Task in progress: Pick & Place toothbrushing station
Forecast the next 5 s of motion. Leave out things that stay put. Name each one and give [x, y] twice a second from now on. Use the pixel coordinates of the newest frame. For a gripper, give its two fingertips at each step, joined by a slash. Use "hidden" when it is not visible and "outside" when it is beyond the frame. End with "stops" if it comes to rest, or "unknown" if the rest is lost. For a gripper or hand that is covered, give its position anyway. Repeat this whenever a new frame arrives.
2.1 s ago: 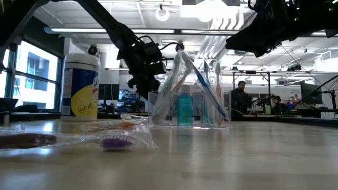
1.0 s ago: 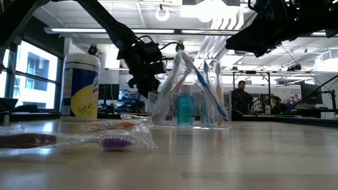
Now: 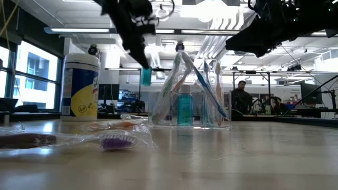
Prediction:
small teal mouthwash bottle: [146, 74] [155, 42] [168, 33] [182, 52] [186, 61] [189, 67] [189, 72] [188, 76] [182, 84] [181, 92] [183, 99]
robot's left gripper: [147, 68]/[146, 68] [137, 33]/[136, 30] [167, 34]/[168, 30] [183, 52]/[184, 48] [185, 58]/[186, 55] [189, 61]/[190, 59] [186, 66]/[188, 64] [187, 72]/[188, 70] [179, 78]/[180, 76] [179, 83]/[180, 81] [177, 85]/[178, 83]

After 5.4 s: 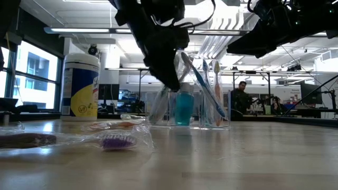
robot's left gripper: [175, 90]/[177, 87] [175, 89]/[177, 87] [173, 80]/[174, 77] [170, 76]/[171, 73] [135, 68]/[132, 67] [98, 65]/[90, 62] [105, 79]/[100, 77] [120, 98]/[121, 95] [119, 100]/[123, 100] [112, 111]/[117, 110] [113, 114]/[118, 113]

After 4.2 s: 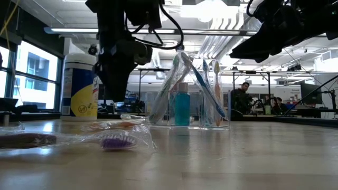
wrapped orange toothbrush: [114, 126] [114, 126] [113, 126] [112, 126] [110, 126] [102, 122] [91, 100] [112, 56] [132, 12] [167, 2] [206, 3]
robot's left gripper: [115, 101]/[119, 100] [113, 114]/[118, 113] [111, 117]/[116, 116] [109, 117]/[116, 116] [106, 127]/[112, 127] [95, 127]/[96, 127] [83, 102]/[84, 102] [96, 60]/[97, 60] [134, 13]/[134, 12] outside outside
robot's right gripper: [232, 52]/[229, 55] [232, 51]/[229, 55] [232, 52]/[230, 56] [232, 52]/[229, 55] [232, 52]/[230, 56] [233, 53]/[230, 57] [232, 53]/[230, 57] [230, 38]/[227, 44] outside/[227, 3] outside outside

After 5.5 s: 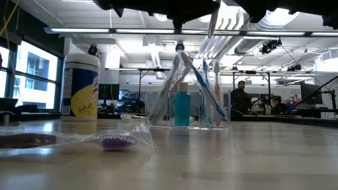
wrapped orange toothbrush: [215, 9] [222, 11] [229, 12] [234, 13] [234, 14] [233, 15] [233, 17] [234, 20] [229, 21] [225, 47] [220, 74]
robot's left gripper: [218, 6]/[218, 5] [234, 10]/[234, 9] [235, 15]/[236, 14] [234, 18]/[235, 17] [231, 25]/[236, 17] [204, 29]/[208, 24] [178, 22]/[179, 16] [154, 26]/[153, 19] [128, 24]/[125, 16] [127, 40]/[122, 33] [127, 39]/[120, 30]
robot's right gripper: outside outside outside outside outside outside outside outside [220, 2]/[220, 3] [200, 32]/[200, 33] [199, 56]/[199, 57]

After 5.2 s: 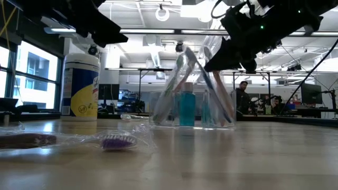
small teal mouthwash bottle: [187, 105] [200, 105] stops
wrapped orange toothbrush: [219, 84] [227, 88] stops
clear organizer with toothbrushes: [193, 110] [205, 110] stops
robot's left gripper: [127, 39]/[120, 30] [129, 41]/[122, 32] [129, 42]/[122, 33] [128, 44]/[121, 35] [127, 46]/[120, 37] [126, 48]/[118, 40] [123, 53]/[115, 45] [119, 59]/[110, 52] stops
robot's right gripper: [205, 68]/[205, 69] [210, 77]/[210, 77] [210, 73]/[211, 76] [216, 55]/[217, 61] [233, 5]/[229, 16] [225, 22]/[229, 30] [210, 46]/[215, 55] [203, 65]/[210, 72] [202, 81]/[209, 87] [202, 83]/[208, 88] [204, 88]/[210, 92]

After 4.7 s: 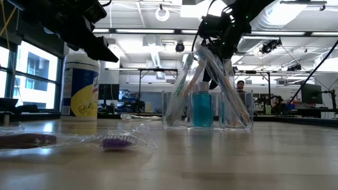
robot's right gripper: [204, 84]/[210, 89] [202, 89]/[210, 93] [202, 89]/[210, 93] [199, 73]/[210, 80] [201, 78]/[213, 85] [201, 85]/[212, 90] [201, 93]/[212, 97] [201, 95]/[212, 99] [201, 95]/[212, 99] [203, 96]/[208, 98] [204, 96]/[208, 97]

